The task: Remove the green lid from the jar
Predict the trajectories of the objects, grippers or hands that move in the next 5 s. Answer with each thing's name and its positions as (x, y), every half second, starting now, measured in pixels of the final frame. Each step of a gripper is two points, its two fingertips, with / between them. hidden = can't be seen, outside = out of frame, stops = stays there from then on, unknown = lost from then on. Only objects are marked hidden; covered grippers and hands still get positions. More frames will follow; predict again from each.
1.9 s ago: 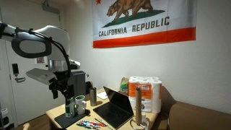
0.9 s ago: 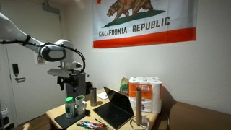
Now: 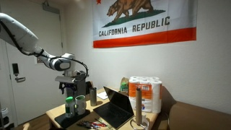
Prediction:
green lid: (69, 99) (69, 99) (69, 99) (69, 99) (67, 100) (68, 99) (68, 98) (64, 97) (66, 99) stops
clear jar with green label: (70, 109) (70, 109) (70, 109) (70, 109) (69, 109) (70, 108) (69, 108) (64, 108) (66, 109) stops
gripper: (74, 95)/(64, 94) (74, 97)/(64, 96) (74, 99)/(64, 98) (73, 100)/(63, 99) (71, 100)/(64, 100) (72, 100)/(65, 99) (72, 98)/(66, 97) (68, 99)/(61, 98) (70, 100)/(63, 99) stops

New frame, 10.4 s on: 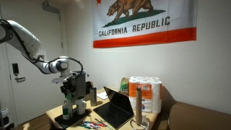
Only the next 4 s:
green lid: (69, 96) (71, 103) (73, 109) (75, 115) (76, 119) (77, 121) stops
gripper: (73, 97)/(67, 97) (75, 101)/(70, 101) (77, 109)/(71, 108) (78, 119)/(72, 118) (81, 122)/(72, 120) (82, 113)/(73, 111) (79, 99)/(70, 98) (72, 94)/(63, 93) (70, 93)/(61, 93)

